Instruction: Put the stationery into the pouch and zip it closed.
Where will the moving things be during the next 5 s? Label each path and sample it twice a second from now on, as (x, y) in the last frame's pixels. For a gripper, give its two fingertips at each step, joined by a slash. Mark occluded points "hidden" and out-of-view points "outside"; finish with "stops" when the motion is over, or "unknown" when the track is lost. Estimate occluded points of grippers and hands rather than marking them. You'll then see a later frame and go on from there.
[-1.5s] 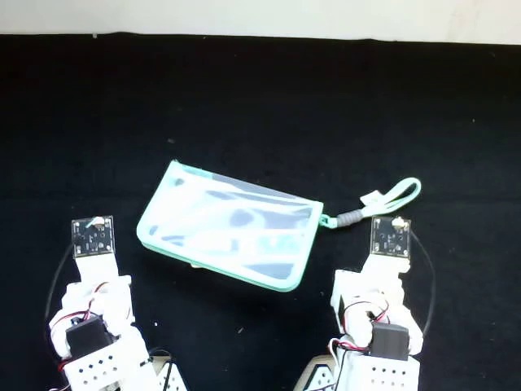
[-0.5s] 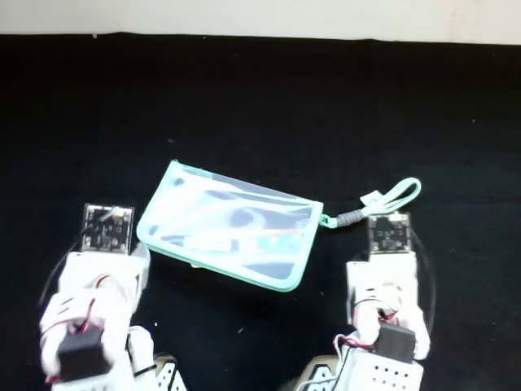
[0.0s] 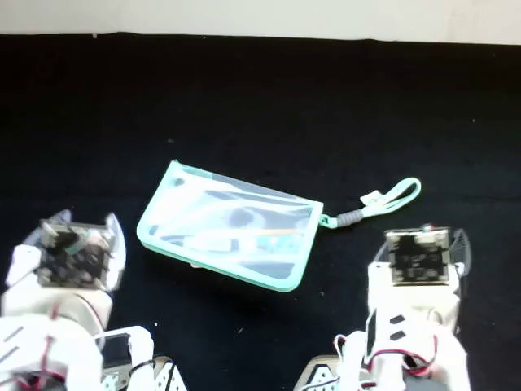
translucent mint zipper pouch: (233, 226) (233, 226) (233, 226) (233, 226) (233, 226) (233, 225) (234, 224) (239, 221) (249, 219) (239, 228) (229, 238)
left gripper: (112, 213)/(68, 210) (129, 207)/(84, 199) (147, 200)/(100, 187) (147, 205)/(102, 191) (149, 210)/(104, 196) (149, 210)/(104, 197) (154, 212)/(109, 198) (170, 210)/(125, 196) (172, 196)/(130, 177) (151, 205)/(110, 187) (130, 215)/(90, 197)
right gripper: (391, 239)/(460, 229) (393, 213)/(448, 215) (396, 187)/(436, 201) (394, 187)/(424, 203) (392, 189)/(411, 201) (396, 191)/(404, 196) (412, 180)/(418, 183) (415, 120)/(422, 121) (366, 44)/(375, 36) (296, 44)/(305, 30) (227, 45)/(235, 23)

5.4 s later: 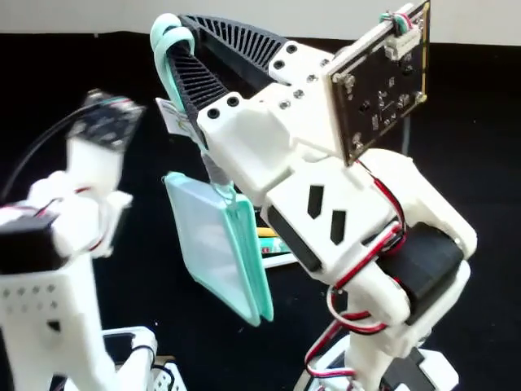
translucent mint zipper pouch: (221, 246) (206, 218) (186, 201) (138, 211) (118, 222) (127, 224) (131, 224) (129, 226) (127, 226) (127, 226) (133, 226)
left gripper: (113, 222)/(73, 205) (153, 250)/(131, 233) (188, 251)/(178, 239) (194, 240)/(187, 233) (173, 238)/(167, 234) (146, 241)/(139, 239) (50, 250)/(44, 251) outside outside (28, 186)/(7, 195) (74, 183)/(50, 186)
right gripper: (171, 45)/(179, 18) (118, 16)/(130, 5) (50, 17)/(58, 1) (8, 46)/(9, 21) (9, 57)/(11, 29) (23, 53)/(28, 22) (28, 53)/(33, 21) (21, 60)/(24, 28) (15, 67)/(16, 34) stops

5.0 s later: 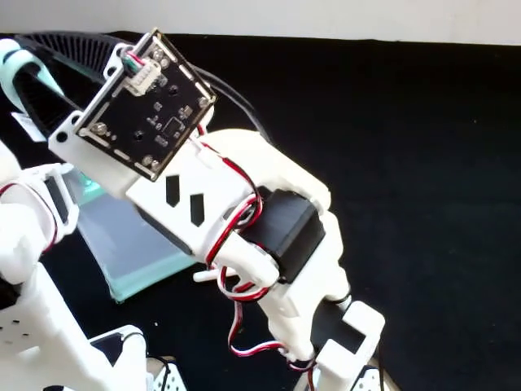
translucent mint zipper pouch: (133, 226) (131, 237) (173, 225) (197, 219) (180, 225) (153, 227) (134, 228) (115, 229) (102, 250) (98, 269) (103, 283)
left gripper: (74, 183)/(50, 186) (67, 208)/(45, 208) (64, 221)/(43, 221) (64, 225)/(43, 224) (53, 217)/(33, 218) (34, 203)/(15, 208) (34, 200)/(13, 210) (34, 196)/(11, 213) (25, 193)/(4, 206) (11, 201)/(0, 213) (0, 217)/(0, 230)
right gripper: (18, 69)/(18, 37) (20, 73)/(20, 43) (139, 48)/(144, 21) (207, 17)/(217, 2) (158, 9)/(170, 0) (84, 23)/(95, 6) (43, 41)/(49, 19) (2, 59)/(2, 33) (1, 90)/(1, 58) (3, 114)/(3, 79) (2, 132)/(2, 96)

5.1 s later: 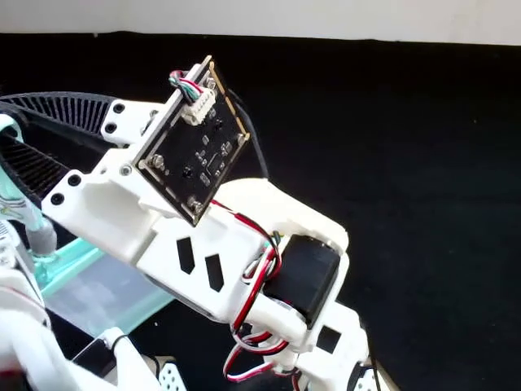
translucent mint zipper pouch: (103, 284) (103, 284) (104, 278) (103, 277) (104, 276) (116, 269) (95, 245) (94, 257) (113, 228) (122, 223) (132, 218)
left gripper: (0, 217)/(0, 230) (7, 230)/(0, 239) (14, 244)/(2, 252) (12, 255)/(2, 259) (28, 254)/(19, 256) (45, 247)/(36, 248) (0, 280)/(0, 287) (77, 258)/(69, 260) (92, 233)/(84, 234) (120, 239)/(113, 237) (149, 244)/(142, 241)
right gripper: (0, 135)/(0, 101) (0, 134)/(0, 100) (0, 137)/(0, 103) (0, 138)/(0, 104) (0, 137)/(0, 103) (13, 129)/(12, 99) (11, 143)/(12, 112) (0, 126)/(0, 95) (15, 110)/(15, 78) (26, 99)/(27, 68) (37, 89)/(38, 59)

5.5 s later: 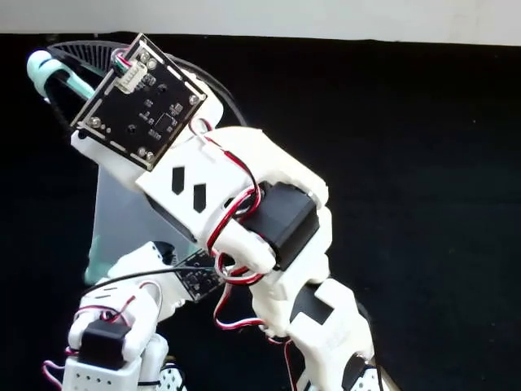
translucent mint zipper pouch: (141, 213) (102, 228) (116, 228) (118, 229) (95, 237) (107, 249) (109, 250) (98, 255) stops
left gripper: (177, 250)/(171, 244) (183, 228)/(177, 223) (184, 227)/(177, 222) (177, 227)/(171, 222) (160, 232)/(152, 229) (105, 259)/(97, 257) (82, 265)/(61, 272) (67, 261)/(35, 280) (50, 268)/(18, 293) (41, 269)/(10, 297) (42, 267)/(13, 292)
right gripper: (48, 78)/(49, 49) (43, 61)/(45, 29) (42, 63)/(38, 22) (39, 71)/(36, 33) (18, 76)/(20, 44) (16, 80)/(18, 50) (9, 75)/(10, 44) (1, 77)/(2, 47) (0, 69)/(0, 40) stops

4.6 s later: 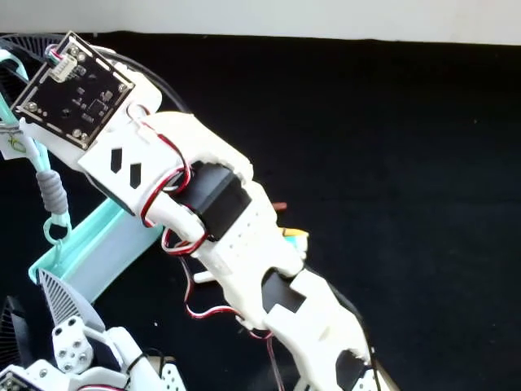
translucent mint zipper pouch: (96, 252) (98, 252) (98, 251) (96, 252) (95, 254) (96, 255) (96, 256) stops
left gripper: (40, 269)/(9, 297) (42, 267)/(12, 292) (35, 271)/(11, 293) (25, 283)/(12, 294) (19, 290)/(13, 294) stops
right gripper: (0, 67)/(0, 38) (5, 66)/(7, 39) (24, 58)/(28, 33) (51, 54)/(57, 32) (93, 55)/(100, 36) (156, 62)/(164, 47) (220, 69)/(228, 58) (225, 118)/(234, 112) (206, 193)/(217, 188) (204, 220)/(223, 213) (202, 195)/(230, 188)

